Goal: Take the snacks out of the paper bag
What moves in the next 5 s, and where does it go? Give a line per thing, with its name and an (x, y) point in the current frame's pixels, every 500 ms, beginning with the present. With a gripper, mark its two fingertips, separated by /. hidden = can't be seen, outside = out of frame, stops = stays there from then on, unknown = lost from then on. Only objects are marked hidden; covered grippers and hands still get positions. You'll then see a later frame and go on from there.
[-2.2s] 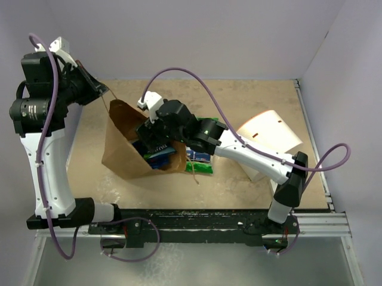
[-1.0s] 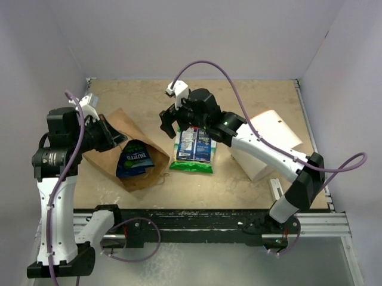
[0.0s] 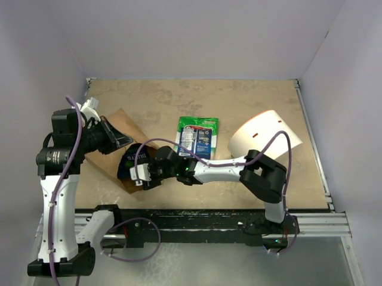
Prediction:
blue sea salt and vinegar crisp packet: (135, 158) (134, 158) (134, 157) (134, 157) (135, 156) (141, 153) (159, 142) (179, 131) (192, 139) stops
robot's left gripper: (132, 139)/(132, 139) (130, 137)/(130, 137) (130, 135)/(130, 135) (127, 137)/(127, 137) (124, 133)/(124, 133) (122, 134)/(122, 134) (118, 137)/(118, 137) (118, 138)/(118, 138) (118, 138)/(118, 138) (124, 142)/(124, 142) (126, 146)/(126, 146)
robot's right gripper: (143, 181)/(140, 167) (139, 170)/(138, 159) (132, 161)/(132, 155) (137, 166)/(137, 166) (143, 166)/(143, 166) (152, 158)/(152, 158) (176, 149)/(176, 149) (189, 133)/(189, 133) (191, 138)/(191, 138) (190, 138)/(190, 138) (189, 144)/(189, 144)

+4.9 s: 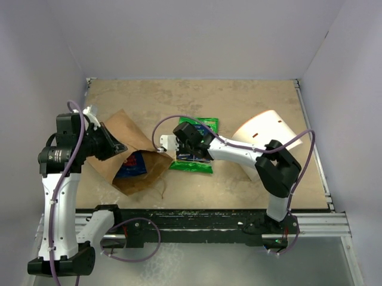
robot's left gripper: (126, 147)/(126, 147) (123, 139)/(123, 139) (120, 137)/(120, 137) (119, 137)/(119, 137) (120, 137)/(120, 137) (119, 138)/(119, 138) (115, 138)/(115, 138) (116, 134)/(116, 134) (117, 137)/(117, 137) (117, 139)/(117, 139) (115, 141)/(115, 141)
robot's right gripper: (189, 142)/(189, 142) (188, 143)/(188, 143) (189, 146)/(189, 146) (191, 153)/(191, 145) (175, 167)/(173, 153) (150, 176)/(150, 151) (149, 179)/(152, 155) (140, 189)/(139, 169) (131, 184)/(130, 172) (127, 178)/(127, 166) (127, 168)/(127, 168)

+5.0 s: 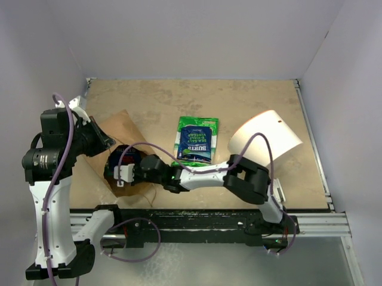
blue sweet chilli crisp packet: (124, 162) (124, 164) (124, 167) (127, 171) (130, 173) (156, 155) (183, 136) (195, 129) (195, 134) (195, 137) (196, 140)
robot's left gripper: (115, 141)/(115, 141) (115, 137)/(115, 137) (117, 134)/(117, 134) (120, 133)/(120, 133) (118, 132)/(118, 132) (117, 133)/(117, 133) (118, 136)/(118, 136) stops
robot's right gripper: (127, 168)/(127, 168) (131, 171)/(131, 171) (135, 179)/(135, 174) (134, 183)/(134, 176) (140, 169)/(140, 169) (183, 165)/(183, 165) (209, 126)/(209, 126) (201, 119)/(201, 119) (195, 137)/(195, 137) (194, 143)/(194, 141) (198, 153)/(199, 150)

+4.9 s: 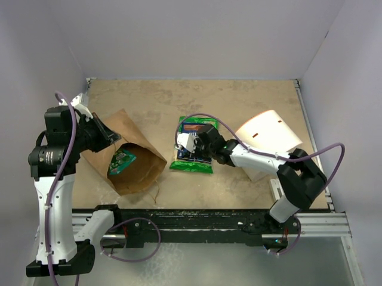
small green and yellow snack packet: (121, 160) (121, 160) (121, 160) (121, 160) (121, 160) (121, 160) (122, 159) (121, 159) (121, 161) hidden (119, 169)
robot's left gripper: (120, 136)/(120, 136) (121, 136)/(121, 136) (121, 137)/(121, 137) (121, 136)/(121, 136) (121, 136)/(121, 136) (121, 134)/(121, 134) (124, 136)/(124, 136) (124, 141)/(124, 141) (123, 147)/(123, 147) (122, 151)/(122, 151) (116, 155)/(116, 155)
robot's right gripper: (197, 152)/(198, 150) (196, 156)/(199, 145) (186, 146)/(194, 134) (186, 147)/(190, 142) (189, 154)/(195, 148) (162, 172)/(165, 157) (128, 176)/(125, 163) (126, 174)/(123, 163) (121, 168)/(119, 158) (115, 167)/(112, 155) (116, 161)/(116, 161)

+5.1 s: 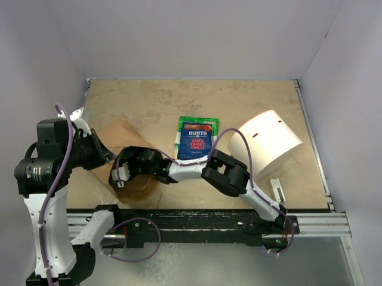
small green and yellow snack packet: (119, 169) (123, 177) (133, 182) (156, 182) (182, 141) (192, 129) (191, 131) (193, 135) (194, 140) (195, 143) (195, 144)
robot's left gripper: (115, 155)/(115, 155) (115, 147)/(115, 147) (117, 138)/(117, 138) (120, 134)/(120, 134) (118, 132)/(118, 132) (118, 135)/(118, 135) (119, 134)/(119, 134) (119, 134)/(119, 134) (121, 133)/(121, 133) stops
robot's right gripper: (119, 163)/(119, 163) (130, 173)/(130, 173) (142, 181)/(142, 181) (170, 173)/(170, 173) (194, 136)/(194, 136) (198, 125)/(198, 125) (196, 126)/(196, 126) (197, 138)/(197, 138) (196, 150)/(197, 148) (194, 159)/(202, 145) (185, 149)/(196, 136)

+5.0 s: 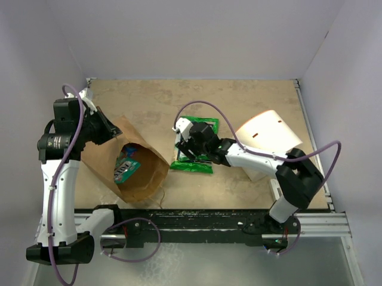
brown paper bag: (125, 161) (125, 161) (125, 162) (124, 163) (124, 162) (124, 157) stops
teal Fox's candy packet: (125, 169) (125, 169) (125, 169) (126, 171) hidden hidden hidden hidden (126, 160) (130, 170) (160, 178)
robot's left gripper: (121, 131)/(121, 131) (122, 132)/(122, 132) (125, 138)/(125, 138) (130, 142)/(130, 142) (133, 145)/(133, 145) (132, 147)/(132, 147) (128, 146)/(128, 146) (126, 145)/(126, 145) (121, 138)/(121, 138) (121, 127)/(121, 127) (123, 127)/(123, 127)
robot's right gripper: (185, 150)/(195, 137) (164, 160)/(170, 143) (151, 194)/(145, 179) (137, 187)/(131, 174) (130, 180)/(125, 167) (120, 170)/(117, 157) (118, 159)/(116, 145) (118, 158)/(117, 155) (128, 159)/(128, 159) (138, 166)/(138, 166) (176, 170)/(176, 169)

